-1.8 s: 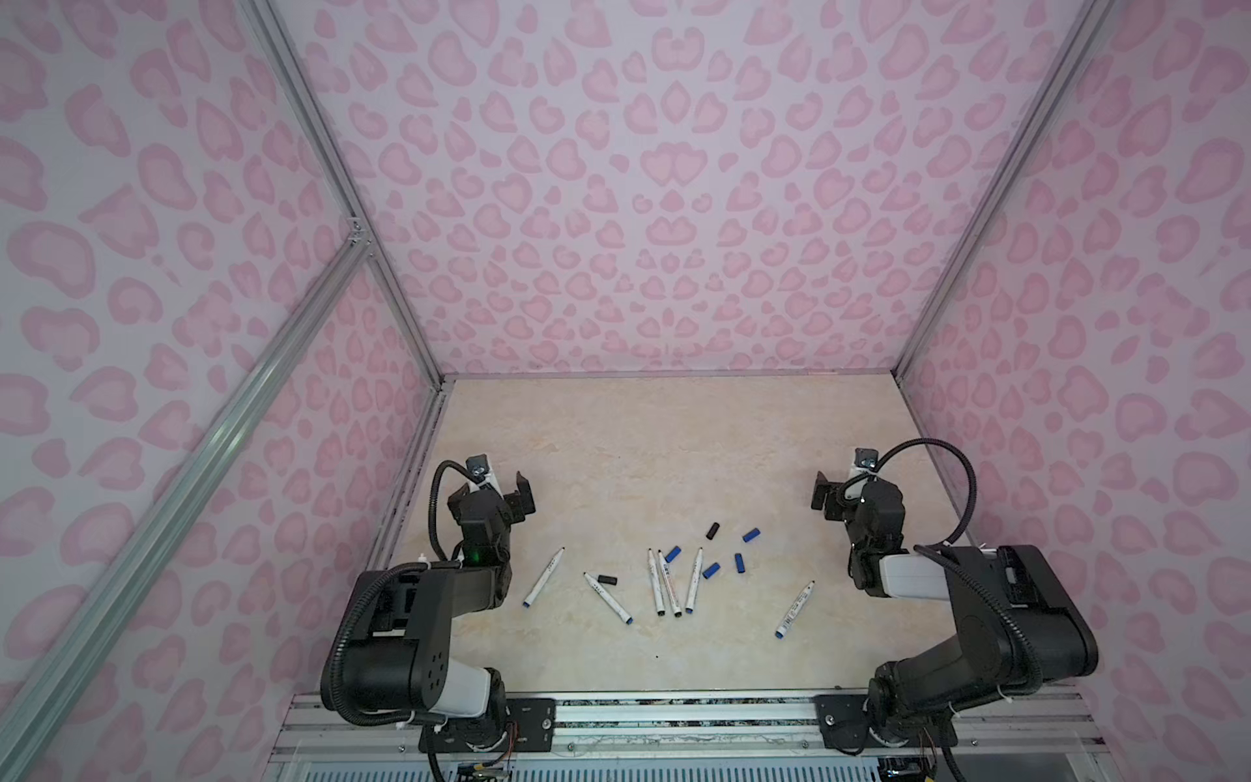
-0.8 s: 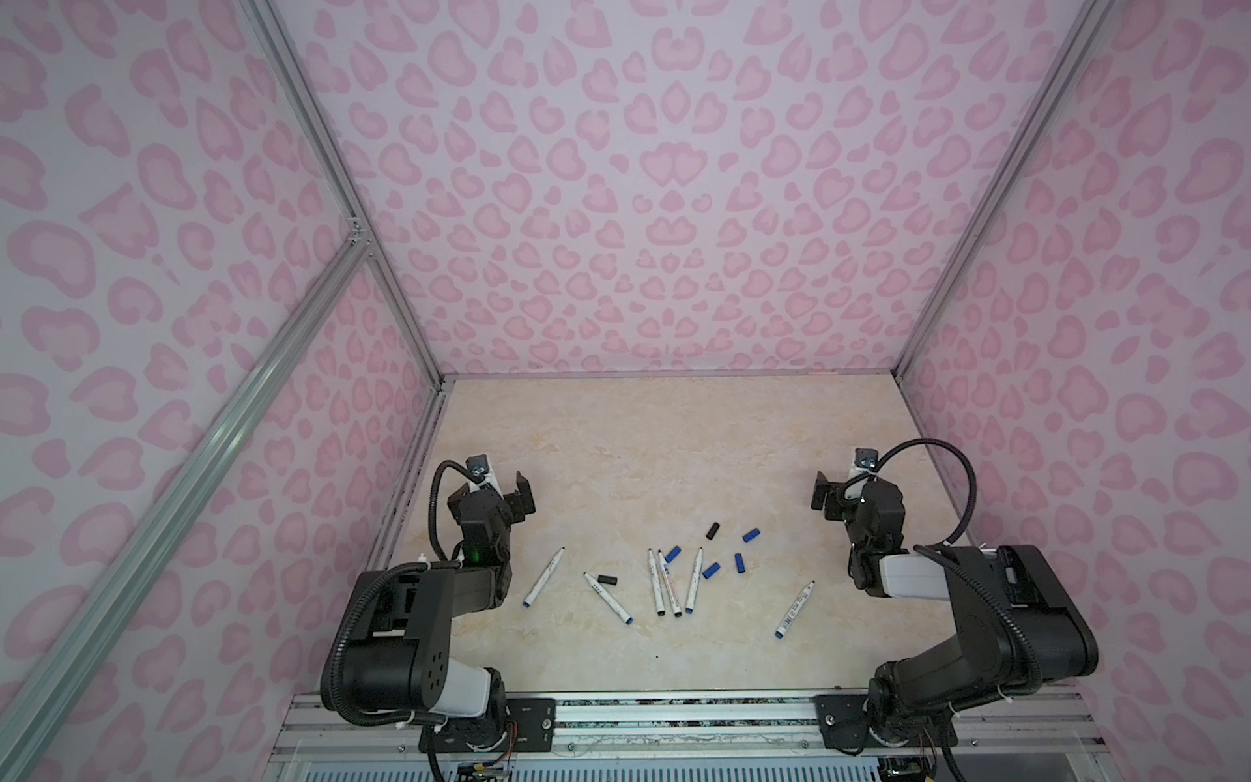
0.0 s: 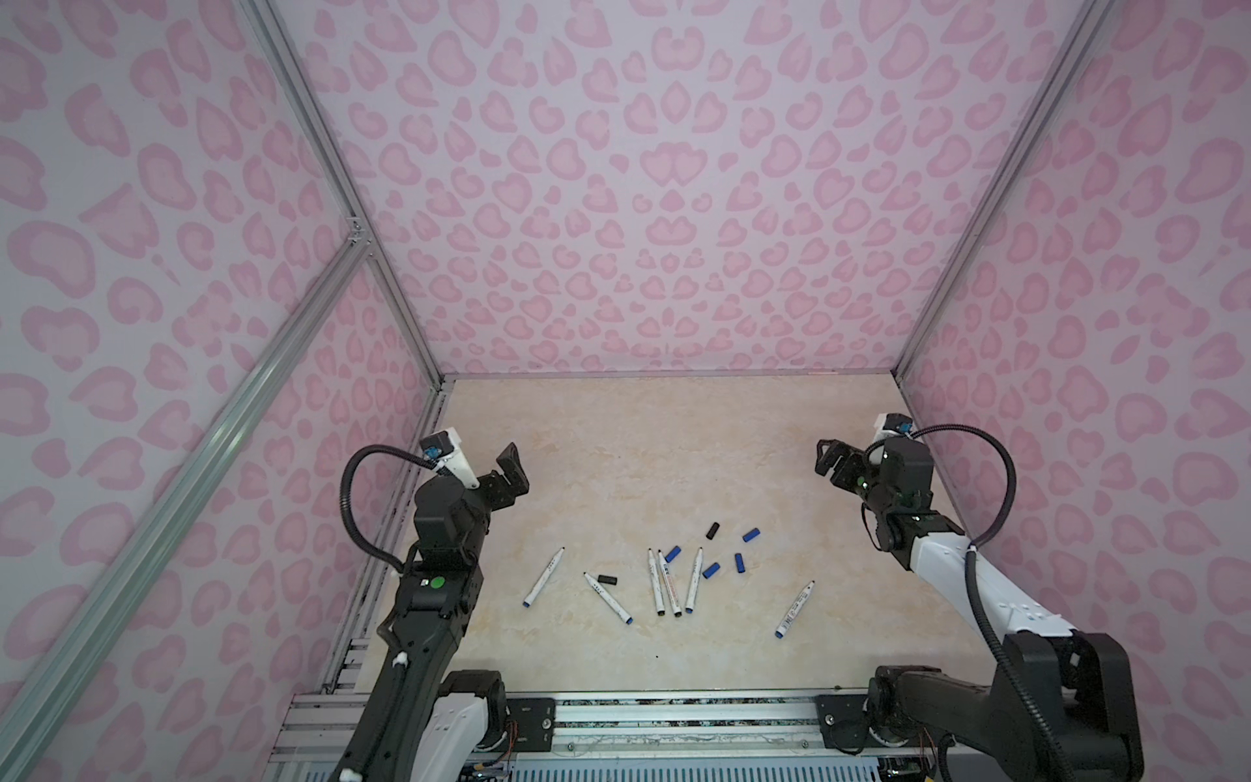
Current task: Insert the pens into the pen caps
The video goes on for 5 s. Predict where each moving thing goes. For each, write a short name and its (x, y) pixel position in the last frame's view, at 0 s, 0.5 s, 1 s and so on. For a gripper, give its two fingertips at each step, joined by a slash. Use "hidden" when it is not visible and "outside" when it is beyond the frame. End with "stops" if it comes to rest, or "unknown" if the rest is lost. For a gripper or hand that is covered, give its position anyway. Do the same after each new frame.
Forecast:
robot's left gripper: (465, 461)/(515, 447) (466, 518)/(506, 494) (501, 543)/(541, 520) (539, 573)/(577, 558) (519, 574)/(557, 560) (520, 578)/(553, 567) (529, 588)/(557, 578) (540, 585)/(554, 580) (546, 576)/(555, 573) stops
robot's right gripper: (820, 441)/(863, 458) (846, 459)/(877, 485) (787, 477)/(818, 497) (745, 492)/(778, 509) (703, 487)/(734, 498) stops

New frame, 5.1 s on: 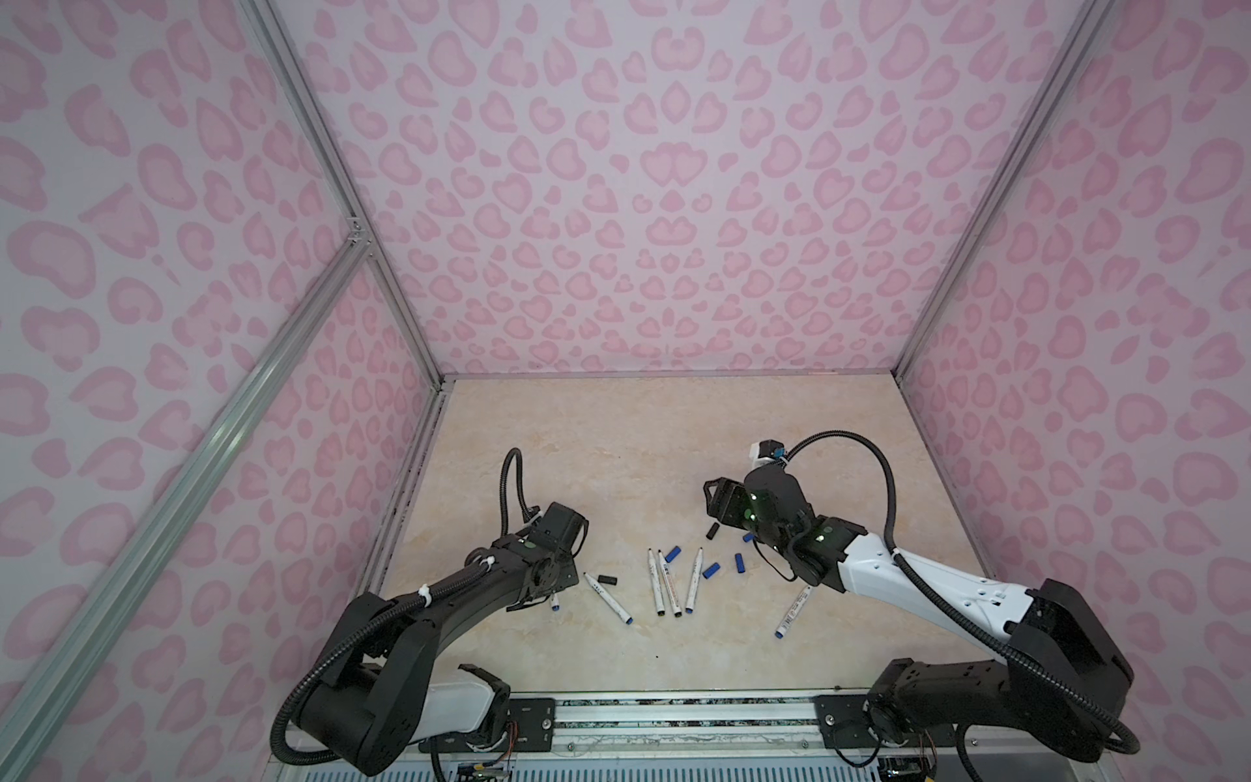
white pen with blue end: (553, 577) (553, 535) (549, 508) (543, 500) (540, 500) (564, 497) (569, 497) (564, 497) stops
robot's left gripper: (550, 577)/(553, 576) (550, 532)/(555, 530) (540, 505)/(545, 504) (538, 499)/(543, 497) (532, 501)/(537, 499) (567, 494)/(572, 493) (568, 494)/(573, 492) (564, 493)/(568, 492) (559, 495)/(563, 494) stops
robot's right gripper: (706, 485)/(736, 495) (717, 485)/(749, 494) (688, 496)/(720, 501) (633, 510)/(663, 509) (626, 551)/(649, 534) (676, 527)/(698, 518) (673, 539)/(695, 540) stops

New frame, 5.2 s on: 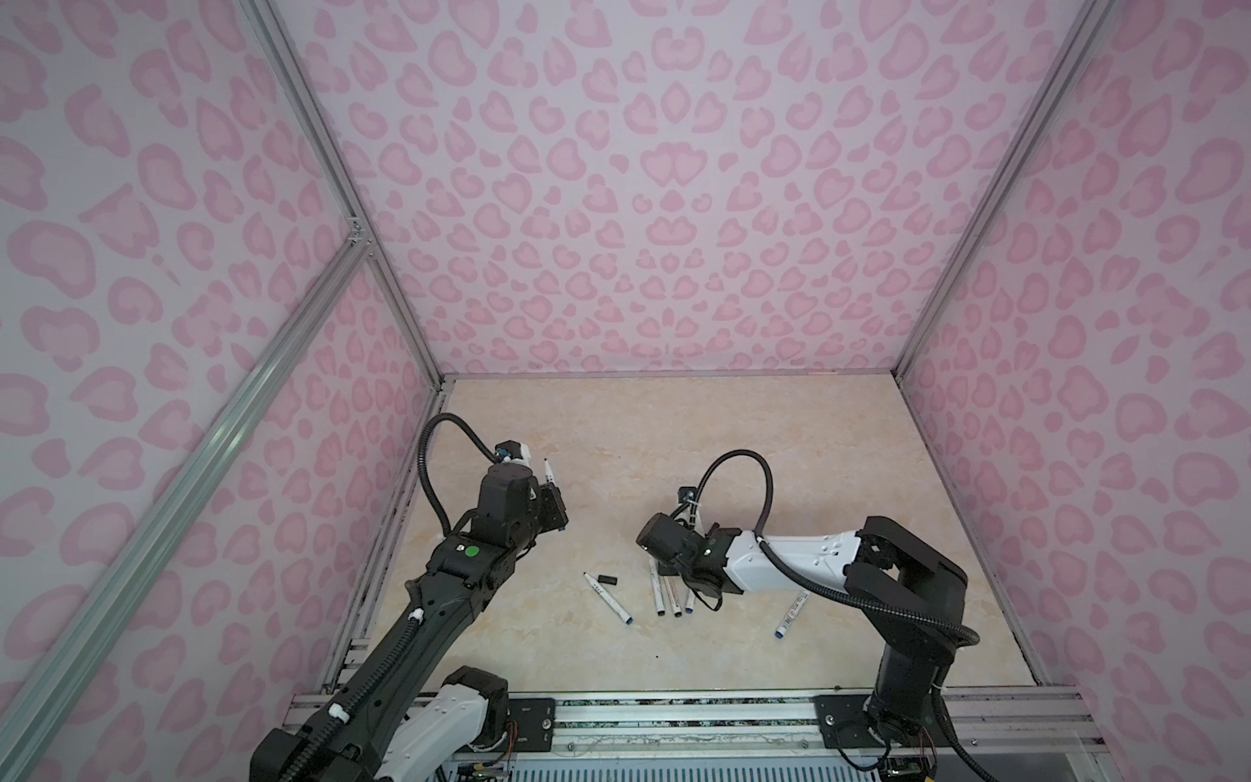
white pen with blue end: (694, 581) (694, 581) (696, 581) (697, 581) (699, 582) (707, 589) (715, 596) stops
robot's right gripper: (670, 545)/(688, 545) (666, 554)/(684, 554) (674, 557)/(682, 557) (676, 559)/(689, 559) (685, 558)/(698, 558) (691, 553)/(703, 553) (708, 548)/(728, 549) (713, 537)/(733, 538) (693, 524)/(727, 530) (703, 519)/(734, 529) (698, 529)/(729, 538)

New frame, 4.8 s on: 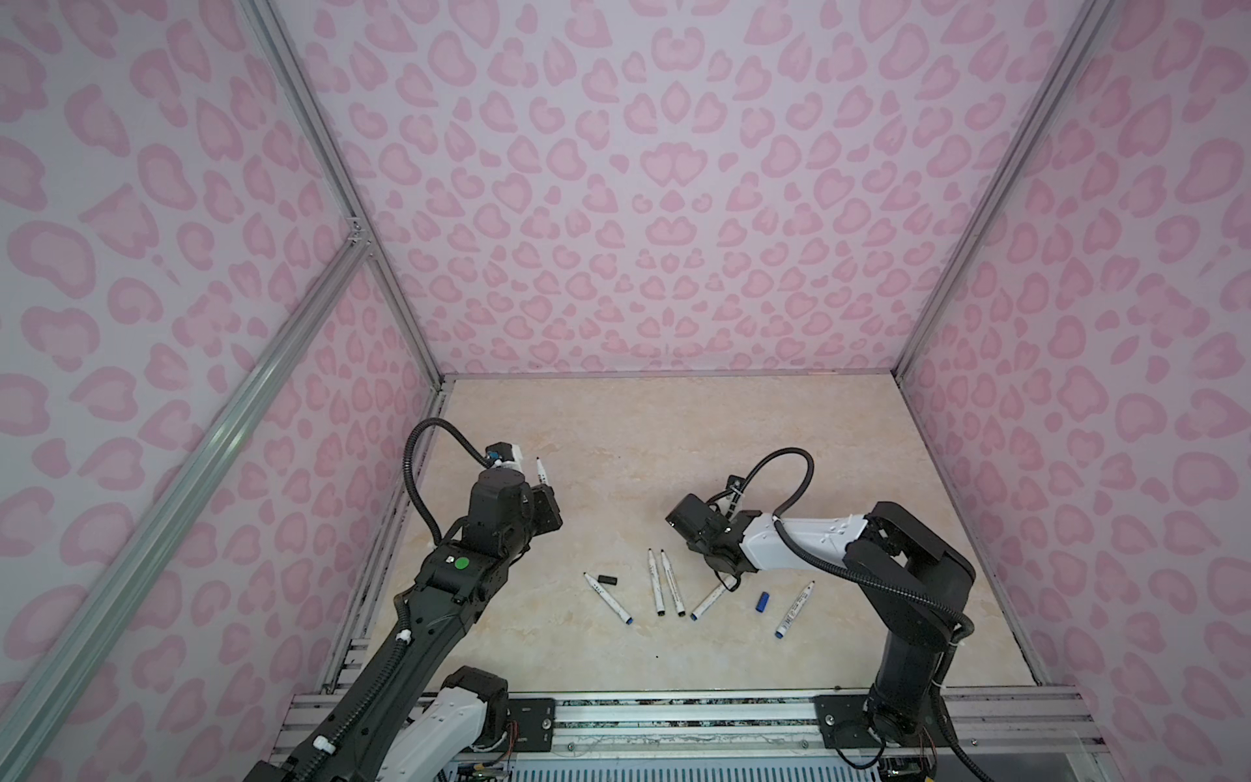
white pen with blue end: (545, 493) (545, 493) (545, 493) (546, 493) (547, 493) (547, 493) (547, 493) (551, 495) (576, 501) (581, 501) (588, 502)
robot's left gripper: (546, 492)/(550, 491) (546, 492)/(550, 490) (546, 492)/(551, 491) (547, 492)/(552, 491) (547, 493)/(552, 491) (548, 493)/(552, 491) (548, 493)/(553, 491) (552, 493)/(557, 492) (577, 499)/(581, 498) stops
robot's right gripper: (703, 526)/(734, 536) (700, 532)/(728, 540) (711, 534)/(732, 541) (715, 535)/(730, 540) (714, 536)/(726, 538) (718, 530)/(730, 532) (720, 528)/(728, 529) (726, 530)/(730, 531) (708, 494)/(712, 494) (677, 484)/(680, 484) (675, 466)/(678, 467)

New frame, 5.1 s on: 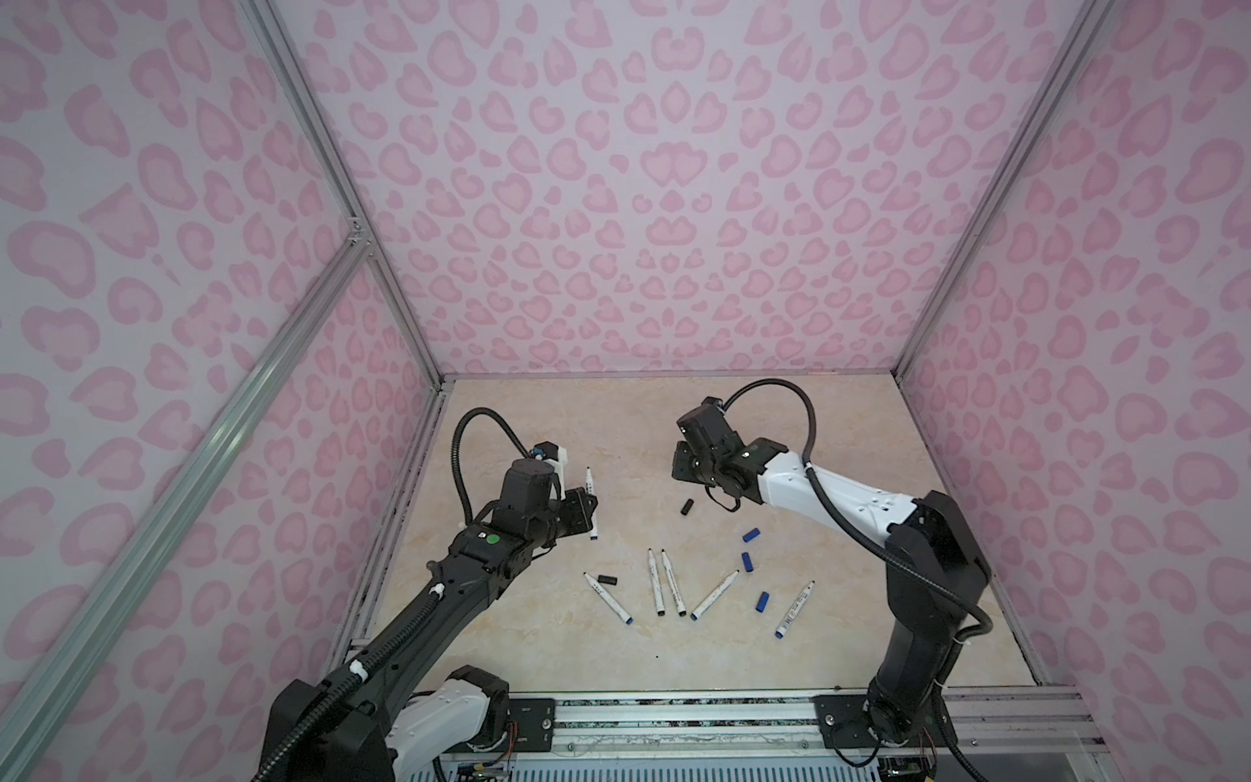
white pen with blue end: (590, 502) (658, 503) (709, 526) (727, 539) (733, 538) (738, 538) (737, 534) (735, 530) stops
blue pen cap: hidden hidden hidden hidden hidden (764, 475) (757, 473) (744, 482) stops
robot's left gripper: (592, 502)/(596, 501) (667, 506)/(671, 506) (716, 530)/(720, 531) (733, 539)/(738, 540) (735, 543)/(739, 545) (740, 538)/(744, 540) (740, 533)/(744, 535) (738, 530)/(742, 532) stops
robot's right gripper: (683, 460)/(687, 461) (764, 479)/(767, 480) (793, 473)/(797, 475) (792, 463)/(796, 465) (780, 459)/(784, 461) (766, 465)/(768, 467) (758, 461)/(760, 463) (744, 471)/(746, 472) (746, 469)/(748, 471) (741, 472)/(743, 474) (738, 478)/(740, 479)

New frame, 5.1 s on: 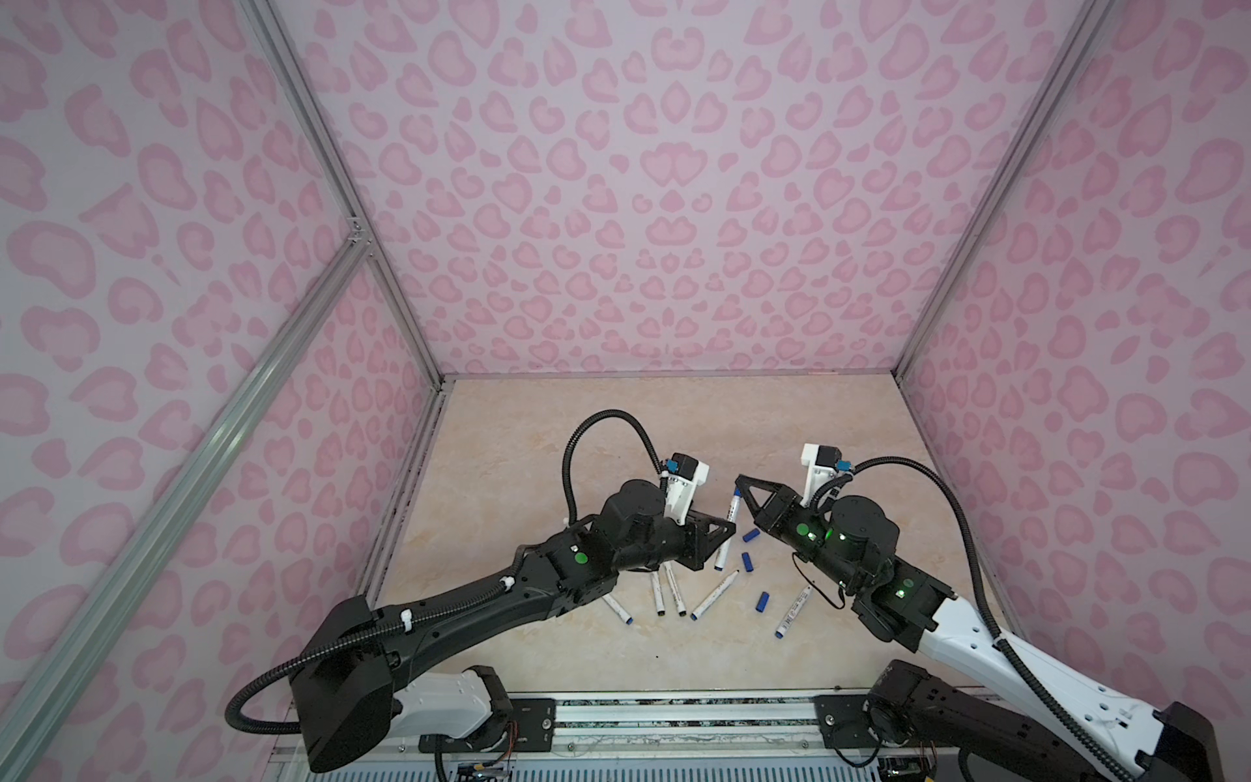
white pen with blue end: (727, 528) (727, 531) (724, 527) (721, 523) (716, 521) (710, 523) (698, 516) (638, 497) (610, 500) (592, 510) (573, 520)
blue pen cap: (737, 489) (738, 493) (735, 488) (734, 486) (728, 486) (721, 487) (705, 478) (636, 462) hidden hidden hidden
robot's left gripper: (730, 527)/(734, 528) (730, 527)/(734, 528) (725, 520)/(729, 522) (721, 520)/(724, 521) (717, 511)/(721, 513) (710, 517)/(713, 519) (703, 500)/(707, 501) (650, 486)/(654, 485) (570, 512)/(575, 510) (565, 522)/(570, 521) (565, 524)/(570, 522)
robot's right gripper: (738, 479)/(740, 481) (739, 484)/(741, 486) (735, 480)/(737, 481) (733, 481)/(735, 482) (730, 477)/(732, 479) (719, 485)/(722, 487) (715, 471)/(727, 478) (756, 467)/(776, 481) (748, 493)/(777, 505) (744, 496)/(774, 508) (739, 502)/(771, 513)

